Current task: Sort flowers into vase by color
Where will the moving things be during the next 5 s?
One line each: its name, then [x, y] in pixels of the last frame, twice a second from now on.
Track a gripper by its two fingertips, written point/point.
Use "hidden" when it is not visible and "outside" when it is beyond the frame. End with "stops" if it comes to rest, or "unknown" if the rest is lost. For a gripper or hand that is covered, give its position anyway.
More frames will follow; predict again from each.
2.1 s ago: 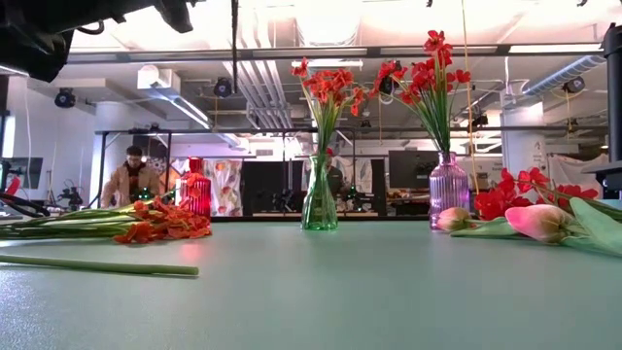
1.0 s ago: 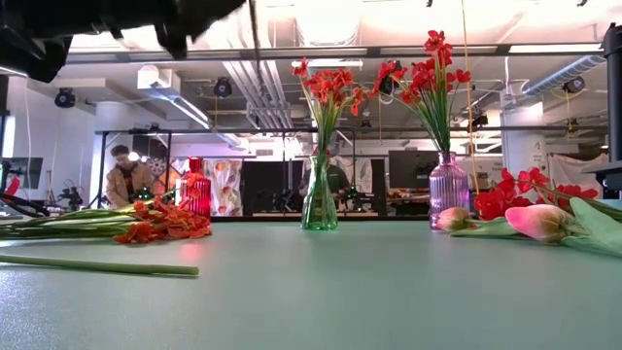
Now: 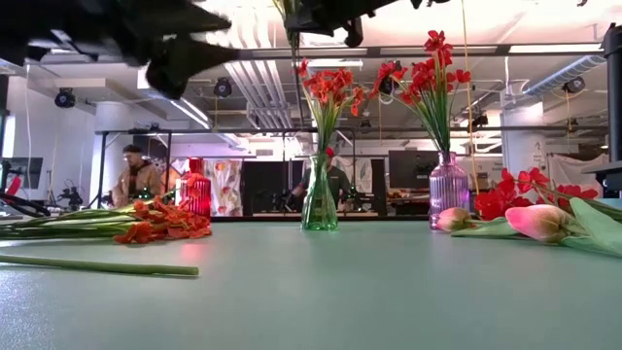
orange flower bunch: [292, 39] [304, 47] [306, 61] [306, 69] [306, 74] [306, 76] [306, 77] [308, 84] [308, 90] [307, 94] [305, 98]
robot's left gripper: [237, 54]/[229, 28] [200, 77]/[196, 59] [195, 87]/[195, 75] [195, 87]/[195, 76] [195, 87]/[195, 76] [194, 89]/[195, 78] [194, 90]/[195, 79] [194, 89]/[195, 79] [194, 89]/[195, 79] [194, 89]/[195, 79] [206, 71]/[208, 57]
robot's right gripper: [289, 25]/[289, 25] [304, 37]/[304, 37] [306, 55]/[306, 55] [304, 61]/[306, 62] [302, 65]/[310, 69] [302, 67]/[311, 71] [300, 70]/[313, 75] [300, 73]/[321, 81] [302, 67]/[328, 75] [309, 56]/[334, 65] [315, 42]/[340, 53]

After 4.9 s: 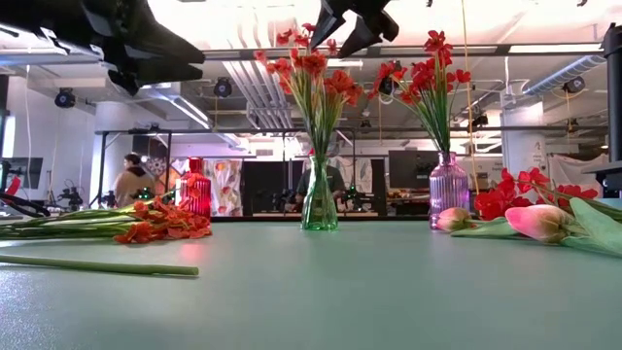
robot's left gripper: [203, 72]/[205, 58] [211, 82]/[214, 70] [244, 54]/[251, 39] [284, 80]/[303, 68] [296, 119]/[316, 110] [300, 114]/[318, 107] [306, 110]/[314, 106] [309, 112]/[310, 112] [310, 120]/[311, 120] [310, 122]/[312, 122] [308, 119]/[321, 115]
robot's right gripper: [314, 45]/[339, 55] outside/[340, 23] outside outside outside outside outside outside stops

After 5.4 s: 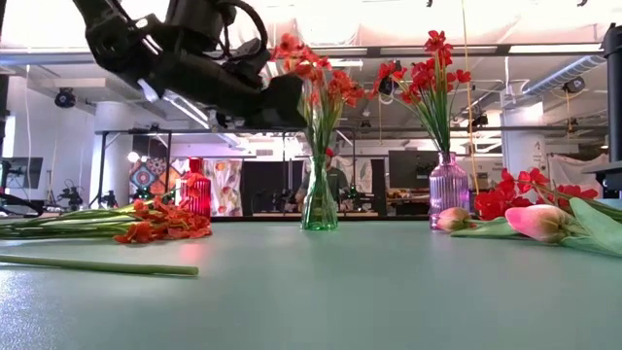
pink tulip: [575, 227] [575, 227] [575, 227] [575, 227] [575, 227] [575, 227] hidden [529, 177] [406, 14] hidden hidden
robot's left gripper: [287, 126]/[306, 125] [259, 112]/[272, 102] [285, 39]/outside [433, 79]/[485, 38] [603, 120]/outside [613, 229]/outside outside [462, 183]/[463, 183] outside outside outside
robot's right gripper: outside outside/[430, 8] outside outside outside outside outside outside outside outside outside

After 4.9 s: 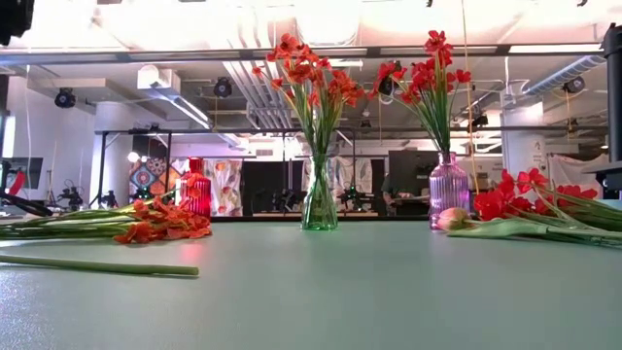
pink tulip: hidden [128, 12] [169, 18] [179, 20] [250, 23] [280, 46] [291, 53] [233, 38] [214, 43] [210, 54] [206, 65]
robot's left gripper: outside outside outside outside outside outside outside outside [212, 32]/[212, 32] [219, 62]/[219, 62] [220, 70]/[220, 70]

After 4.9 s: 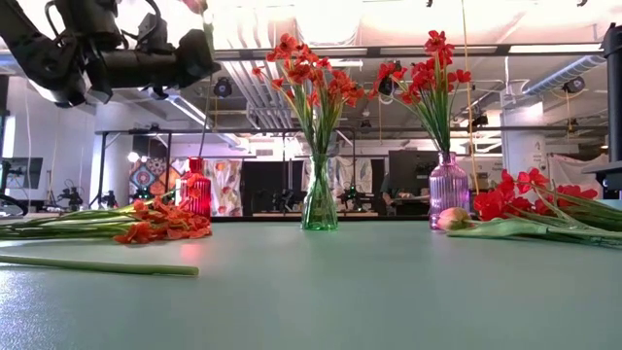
pink tulip: [207, 63] [204, 73] [201, 86] [191, 103] [182, 107] [183, 105] [189, 103] [198, 105] [170, 119] [161, 116] [159, 116]
robot's left gripper: [221, 69]/[221, 69] [214, 76]/[214, 76] [214, 85]/[215, 84] [215, 98]/[224, 93] [210, 110]/[225, 102] [206, 111]/[223, 95] [203, 140]/[219, 119] [180, 142]/[202, 127] [163, 117]/[186, 101] [148, 104]/[166, 77] [113, 115]/[125, 79]
robot's right gripper: outside outside outside outside outside outside outside outside outside outside [488, 19]/[482, 60]

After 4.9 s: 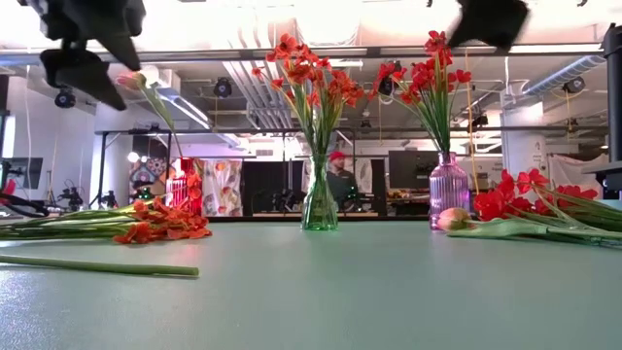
pink tulip: [87, 265] [87, 265] [87, 265] [87, 265] [87, 265] [105, 210] [106, 162] [123, 227] [186, 253] [199, 259] [199, 259]
robot's left gripper: [123, 108]/[136, 72] [88, 138]/[93, 102] [62, 170]/[50, 151] outside outside [13, 224]/[2, 225] [147, 144]/[144, 144] [174, 168]/[152, 170] [171, 38]/[144, 26] outside outside
robot's right gripper: [460, 3]/[453, 46] [604, 48]/[592, 82] outside outside outside/[592, 70] [550, 1]/[524, 53] [507, 7]/[485, 56] [444, 1]/[426, 46] [314, 49]/[315, 85] [235, 145]/[249, 164] [164, 226]/[192, 226]

